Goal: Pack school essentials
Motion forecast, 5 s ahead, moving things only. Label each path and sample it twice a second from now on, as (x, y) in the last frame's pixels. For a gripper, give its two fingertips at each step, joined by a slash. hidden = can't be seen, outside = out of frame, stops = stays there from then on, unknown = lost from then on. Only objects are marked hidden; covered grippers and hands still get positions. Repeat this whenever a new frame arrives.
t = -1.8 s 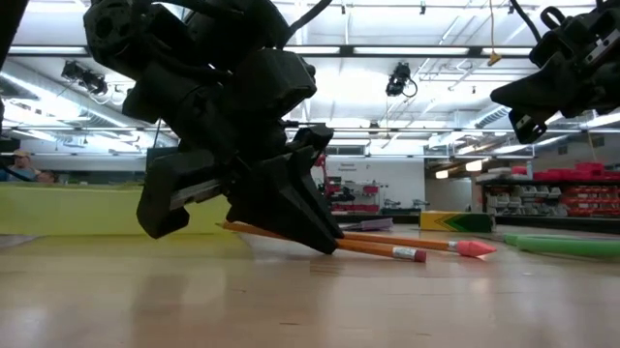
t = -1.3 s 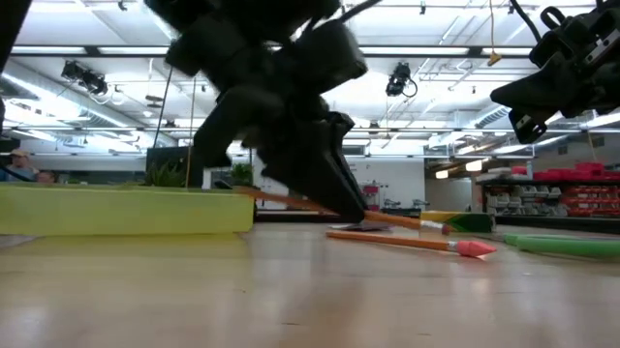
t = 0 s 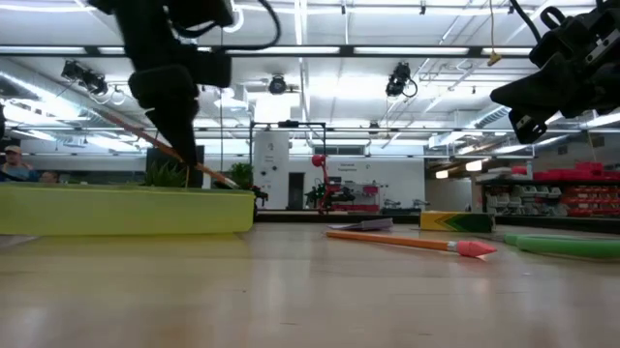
orange pencil: (395, 241) (395, 241) (395, 241) (395, 241) (395, 241) (395, 241) (394, 241) (390, 241) (387, 241) (371, 233) (357, 224)
pink eraser cap: (476, 248) (476, 248) (476, 248) (476, 248) (476, 248) (476, 248) (477, 248) (482, 248) (486, 247) (467, 245) (451, 243)
robot's left gripper: (192, 162)/(192, 162) (178, 189)/(179, 189) (209, 155)/(212, 154) (289, 158)/(289, 155) (358, 199)/(354, 195) (417, 210)/(405, 204) (443, 245)/(428, 247) (436, 268)/(430, 269) (429, 273)/(427, 273) (422, 254)/(420, 254) (402, 237)/(401, 237)

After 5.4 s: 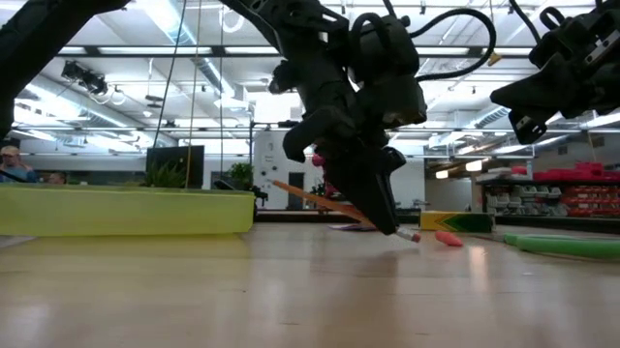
orange pencil: (346, 211) (330, 162) (293, 162) (289, 164) (290, 164) (290, 164) (280, 170) (268, 176) (257, 178) (254, 160) (253, 155)
robot's left gripper: (388, 227)/(387, 227) (380, 170)/(379, 170) (340, 178)/(339, 178) (340, 172)/(339, 172) (339, 172)/(339, 172) (339, 173)/(338, 173) (333, 177)/(332, 177) (321, 182)/(320, 182) (299, 205)/(298, 205) (298, 171)/(297, 171) (303, 162)/(302, 162)
robot's right gripper: (491, 101)/(490, 101) (491, 101)/(490, 101) (491, 101)/(490, 101) (491, 101)/(490, 102) (480, 74)/(480, 75) (477, 140)/(476, 144) (443, 148)/(442, 161) (456, 192)/(457, 195) (521, 207)/(512, 207) (462, 206)/(463, 205) (447, 241)/(451, 237)

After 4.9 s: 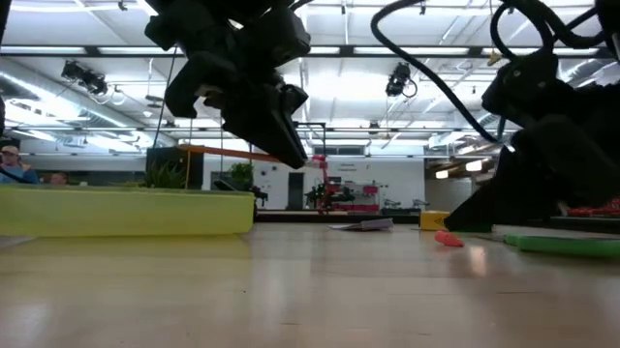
orange pencil: (253, 156) (254, 155) (255, 154) (264, 157) (273, 158) (279, 155) (274, 158) (265, 161) (261, 163) stops
robot's left gripper: (302, 163)/(301, 163) (304, 161)/(302, 162) (305, 160)/(304, 160) (320, 157)/(318, 157) (326, 162)/(325, 162) (334, 157)/(333, 157) (332, 159)/(331, 159) (325, 166)/(323, 165) (322, 169)/(321, 168) stops
robot's right gripper: (447, 230)/(451, 227) (439, 251)/(445, 247) (444, 251)/(445, 249) (430, 228)/(430, 226) (386, 189)/(387, 188) (379, 179)/(380, 177) (369, 168)/(370, 165) (368, 172)/(368, 169) (357, 176)/(356, 171) (355, 179)/(354, 175) (352, 181)/(351, 177)

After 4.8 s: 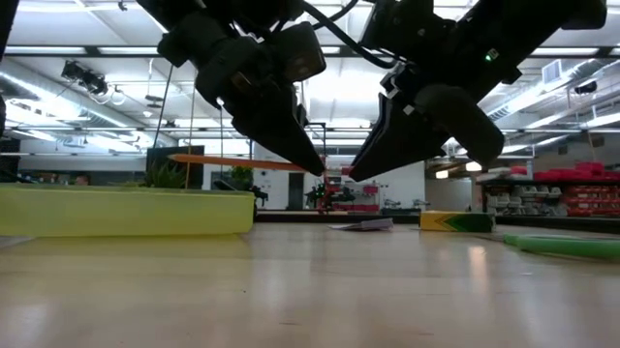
robot's left gripper: (321, 172)/(320, 171) (320, 173)/(319, 172) (319, 174)/(318, 173) (318, 174)/(317, 173) (318, 174)/(317, 173) (318, 174)/(317, 173) (319, 173)/(318, 172) (320, 172)/(319, 172) (324, 169)/(323, 168) (328, 164)/(327, 163) (337, 153)/(336, 152)
robot's right gripper: (354, 179)/(353, 175) (352, 183)/(352, 179) (352, 182)/(351, 178) (348, 180)/(347, 177) (345, 178)/(345, 175) (343, 176)/(344, 173) (342, 178)/(343, 176) (342, 177)/(344, 174) (344, 174)/(346, 171) (346, 169)/(348, 167) (341, 164)/(343, 162)

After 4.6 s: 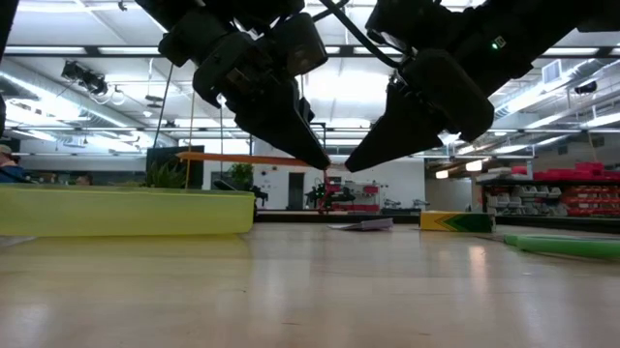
robot's left gripper: (328, 164)/(327, 163) (336, 154)/(335, 153) (334, 156)/(333, 155) (331, 159)/(330, 158) stops
robot's right gripper: (346, 169)/(348, 167) (341, 164)/(343, 162) (341, 167)/(345, 162) (346, 174)/(352, 166) (367, 191)/(370, 183) (369, 191)/(371, 185) (370, 190)/(371, 186) (367, 185)/(368, 183) (360, 181)/(361, 179) (357, 181)/(357, 180) (354, 179)/(354, 178)

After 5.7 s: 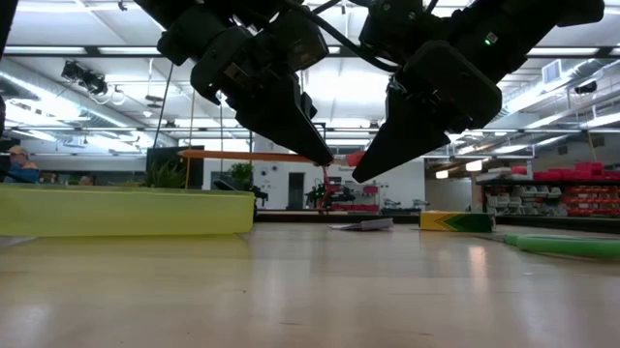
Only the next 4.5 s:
orange pencil: (267, 157) (271, 153) (270, 154) (269, 155) (269, 156) (270, 153) (265, 157) (259, 158) (252, 154) (248, 154)
pink eraser cap: (361, 158) (361, 155) (359, 155) (358, 155) (358, 154) hidden hidden (346, 162) (337, 162) (331, 162)
robot's left gripper: (332, 159)/(331, 158) (335, 154)/(334, 153) (335, 154)/(334, 153) (335, 155)/(333, 154) (334, 154)/(334, 153) (335, 153)/(334, 152) (329, 160)/(328, 159) (324, 164)/(323, 164) (315, 156)/(314, 156) (306, 163)/(305, 163)
robot's right gripper: (353, 179)/(354, 178) (353, 179)/(354, 178) (348, 176)/(349, 175) (346, 175)/(347, 174) (344, 175)/(345, 173) (341, 172)/(344, 169) (355, 186)/(358, 180) (370, 193)/(371, 186) (389, 204)/(388, 193) (405, 175)/(404, 166)

